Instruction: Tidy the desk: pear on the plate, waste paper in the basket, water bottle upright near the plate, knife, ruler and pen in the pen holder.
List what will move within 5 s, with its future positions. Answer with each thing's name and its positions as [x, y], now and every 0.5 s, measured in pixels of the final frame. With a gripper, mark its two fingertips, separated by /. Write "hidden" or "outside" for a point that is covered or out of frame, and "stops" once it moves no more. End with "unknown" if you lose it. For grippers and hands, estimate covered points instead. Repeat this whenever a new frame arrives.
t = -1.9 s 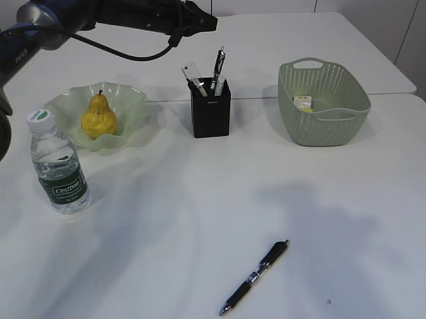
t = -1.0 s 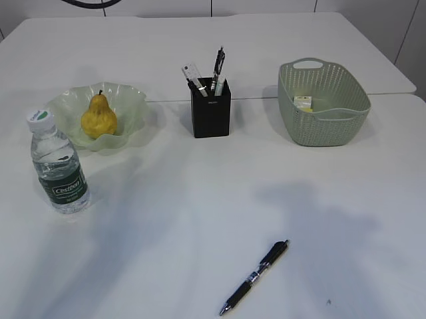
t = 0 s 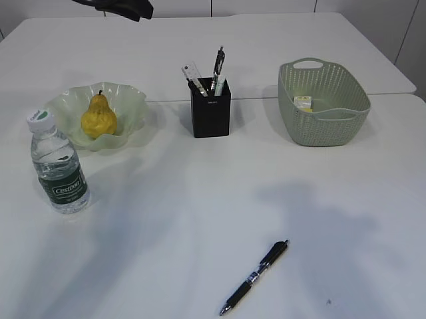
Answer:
robot's left gripper: [146, 15]/[155, 13] [117, 2]/outside outside [123, 2]/[134, 0] [120, 20]/[133, 20] [96, 42]/[110, 43] [126, 42]/[141, 45] [194, 82]/[210, 88] [224, 127]/[239, 135] [251, 178]/[266, 189] [254, 209]/[269, 220]

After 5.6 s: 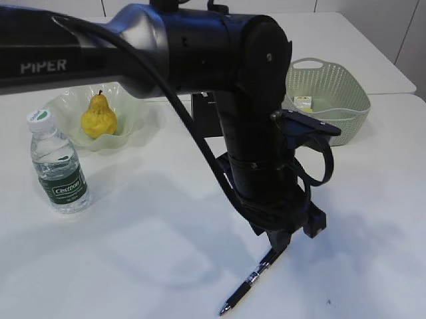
black retractable pen: [255, 277] [255, 277] [255, 277] [255, 277] [255, 277] [255, 277] [255, 277] [255, 277] [255, 277] [257, 274] [274, 245]
robot's left gripper: [269, 234]/[284, 245] [277, 248]/[291, 261] [275, 240]/[300, 262] [266, 236]/[291, 257] [266, 254]/[290, 275] [266, 257]/[289, 279] [265, 253]/[289, 275] [264, 255]/[288, 276] [271, 260]/[281, 269] [277, 261]/[282, 265] [290, 235]/[295, 239]

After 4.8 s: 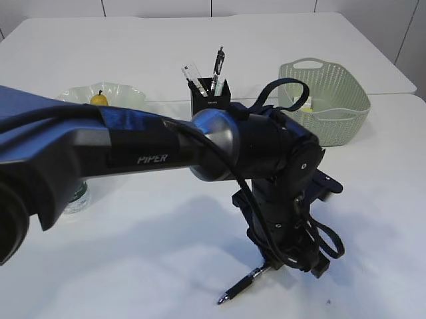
black retractable pen: [258, 272] [292, 216] [315, 174] [336, 141] [338, 118] [292, 95] [262, 76] [231, 57] [209, 42] [189, 27] [176, 24]
robot's left gripper: [278, 259]/[283, 264] [313, 198]/[318, 202] [334, 160]/[340, 163] [358, 118]/[364, 120] [354, 97]/[360, 100] [303, 77]/[308, 79] [265, 52]/[270, 53] [237, 41]/[242, 41] [195, 23]/[200, 23] [192, 9]/[197, 9] [180, 8]/[185, 8]

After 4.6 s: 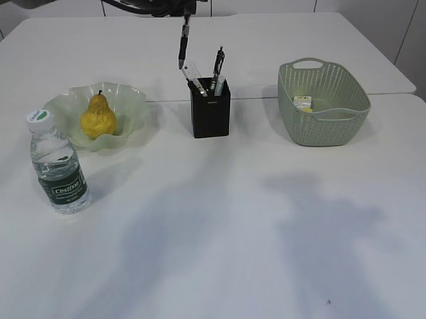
black retractable pen: [186, 25] [174, 24] [182, 31] [197, 32] [208, 36] [212, 45] [212, 51] [213, 55] [214, 62] stops
robot's left gripper: [190, 8]/[195, 8] [180, 7]/[185, 7] [191, 13]/[195, 13] [213, 10]/[216, 10] [218, 15]/[222, 15] [224, 27]/[227, 27] [223, 36]/[226, 37] [223, 32]/[226, 33] [223, 42]/[226, 43] stops

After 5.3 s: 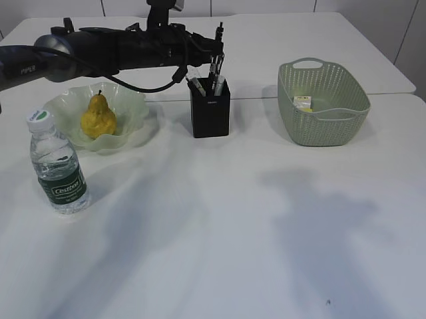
black retractable pen: [214, 64] [217, 85] [218, 94] stops
robot's left gripper: [222, 44]/[227, 45] [219, 43]/[230, 46] [215, 37]/[226, 41] [197, 12]/[207, 20] [169, 18]/[178, 26] [125, 16]/[138, 21] [80, 1]/[99, 2] outside outside outside outside

